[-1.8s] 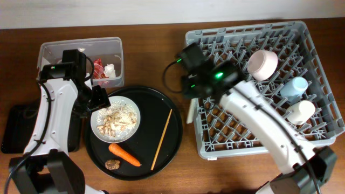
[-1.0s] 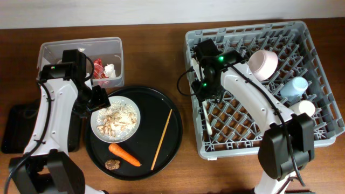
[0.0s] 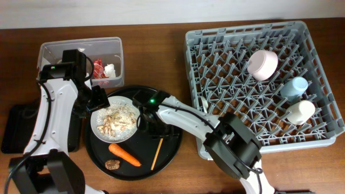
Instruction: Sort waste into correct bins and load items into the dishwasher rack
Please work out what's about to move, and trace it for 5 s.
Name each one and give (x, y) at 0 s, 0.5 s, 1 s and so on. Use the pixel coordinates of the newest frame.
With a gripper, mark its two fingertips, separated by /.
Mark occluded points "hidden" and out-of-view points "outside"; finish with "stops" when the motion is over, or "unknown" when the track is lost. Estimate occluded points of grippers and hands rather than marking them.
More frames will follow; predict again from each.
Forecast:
wooden chopstick: (162, 140) (162, 140) (186, 121) (209, 102) (209, 102) (203, 107) (199, 110) stops
pale grey plate: (115, 119) (112, 131) (112, 133) (112, 135) (112, 136) (112, 136) (112, 136) (112, 136) (111, 136) (110, 138) (109, 134)
rice and food scraps: (116, 121) (113, 133) (112, 134) (112, 136) (112, 136) (112, 136) (112, 136) (112, 136) (112, 137) (111, 140) (110, 136)
orange carrot: (125, 155) (131, 164) (132, 166) (132, 168) (133, 168) (133, 168) (133, 168) (133, 168) (134, 168) (138, 167) (138, 168)
brown food lump: (112, 164) (121, 177) (123, 179) (124, 180) (124, 180) (124, 180) (124, 180) (124, 180) (126, 180) (131, 179) (132, 179)
round black tray: (134, 133) (133, 140) stops
robot's left gripper: (86, 115)/(106, 107) (86, 115)/(106, 107) (86, 115)/(105, 107) (86, 115)/(105, 107) (86, 115)/(106, 107) (86, 115)/(106, 107) (110, 115)/(130, 111) (128, 142)/(148, 142) (131, 147)/(143, 148) (136, 140)/(136, 140) (133, 130)/(133, 130)
robot's right gripper: (160, 138)/(172, 137) (163, 138)/(163, 138) (161, 137)/(161, 137) (205, 92)/(205, 92) (213, 96)/(213, 96) (201, 96)/(213, 94) (242, 90)/(257, 92) (248, 92)/(264, 94) stops

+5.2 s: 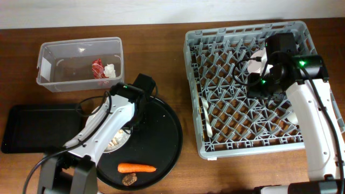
pale grey plate: (108, 129) (101, 122) (68, 119) (55, 115) (50, 110) (46, 107) (42, 107) (48, 103) (92, 105) (134, 115) (147, 124)
rice and food scraps: (109, 131) (102, 124) (71, 123) (57, 123) (53, 127) (52, 129) stops
robot's left gripper: (132, 127)/(132, 127) (126, 120)/(126, 120) (92, 107)/(92, 107) (74, 99)/(74, 99) (58, 97)/(58, 97) (50, 95)/(50, 95) (45, 97)/(45, 97) (44, 96)/(44, 96) (102, 99)/(102, 99) (154, 118)/(154, 118) (145, 120)/(157, 123)
robot's right gripper: (248, 92)/(263, 94) (248, 92)/(263, 94) (249, 94)/(264, 95) (249, 95)/(264, 96) (249, 95)/(264, 96) (249, 95)/(263, 96) (249, 96)/(264, 97) (250, 96)/(263, 97) (250, 97)/(263, 98) (248, 98)/(261, 99) (242, 98)/(260, 99)

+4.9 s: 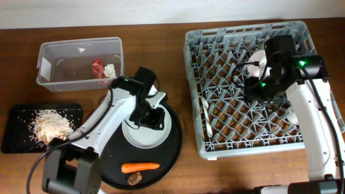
pale grey plate: (147, 124) (147, 124) (147, 124) hidden hidden hidden hidden (216, 64) stops
robot's left gripper: (152, 126)/(163, 129) (81, 108)/(98, 103) (75, 110)/(91, 103) (75, 110)/(91, 103) (75, 110)/(91, 103) (75, 110)/(91, 103) (75, 110)/(91, 103) (75, 110)/(91, 103) (75, 110)/(92, 103) (118, 148)/(135, 138) (132, 180)/(152, 160)
robot's right gripper: (245, 97)/(263, 99) (189, 102)/(205, 97) (165, 120)/(177, 118) (169, 124)/(169, 124) (218, 52)/(218, 52) (264, 43)/(264, 43) (244, 58)/(244, 58) (197, 79)/(213, 75) (179, 109)/(198, 95) (221, 86)/(244, 81) (239, 81)/(263, 81)

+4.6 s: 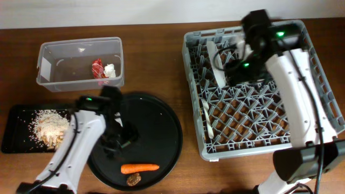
orange carrot: (140, 168) (140, 163) (141, 158) (132, 149) (116, 137) (115, 135) (115, 135) (117, 135) (122, 135) (83, 112) (55, 117)
brown food lump: (134, 179) (134, 175) (135, 170) (133, 165) hidden hidden hidden hidden hidden (97, 136) (97, 136)
round black tray: (133, 142) (133, 138) (132, 134) (133, 128) (134, 125) stops
robot's left gripper: (123, 156)/(140, 145) (133, 182)/(152, 162) (136, 173)/(151, 151) (122, 163)/(138, 142) (106, 153)/(125, 135) (104, 142)/(127, 130) (105, 127)/(130, 120) (111, 130)/(129, 126) (118, 131)/(124, 130) (87, 101)/(93, 97) (45, 118)/(48, 112)
robot's right gripper: (229, 83)/(252, 80) (239, 81)/(263, 81) stops

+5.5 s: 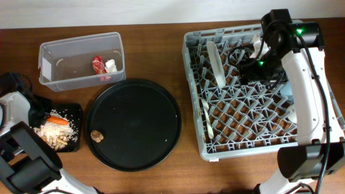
brown food lump: (97, 136) (97, 136) (97, 136) (97, 135) (98, 134) (99, 132) (100, 128) hidden hidden hidden (25, 142)
robot's left gripper: (46, 121)/(49, 114) (45, 124)/(51, 112) (58, 112)/(69, 98) (100, 137)/(118, 127) (96, 141)/(114, 132) (98, 133)/(111, 127) (103, 129)/(105, 128) (96, 122)/(98, 121) (37, 122)/(38, 120) (25, 134)/(26, 131) (23, 138)/(30, 122)

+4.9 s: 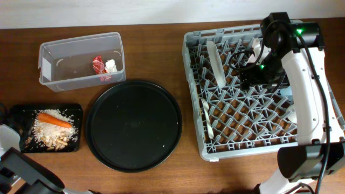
robot's left gripper: (22, 140)/(28, 124) (64, 91)/(78, 79) (90, 139)/(119, 134) (74, 132)/(106, 125) (82, 141)/(113, 136) (83, 141)/(113, 136) (83, 141)/(113, 136) (83, 141)/(113, 136) (83, 141)/(113, 136) (83, 141)/(113, 136) (89, 122)/(117, 121)
robot's right gripper: (242, 89)/(266, 88) (239, 85)/(263, 84) (229, 84)/(255, 84) (248, 83)/(281, 81) (256, 124)/(289, 122) (256, 125)/(289, 123) (252, 116)/(284, 113) (240, 118)/(269, 115) stops

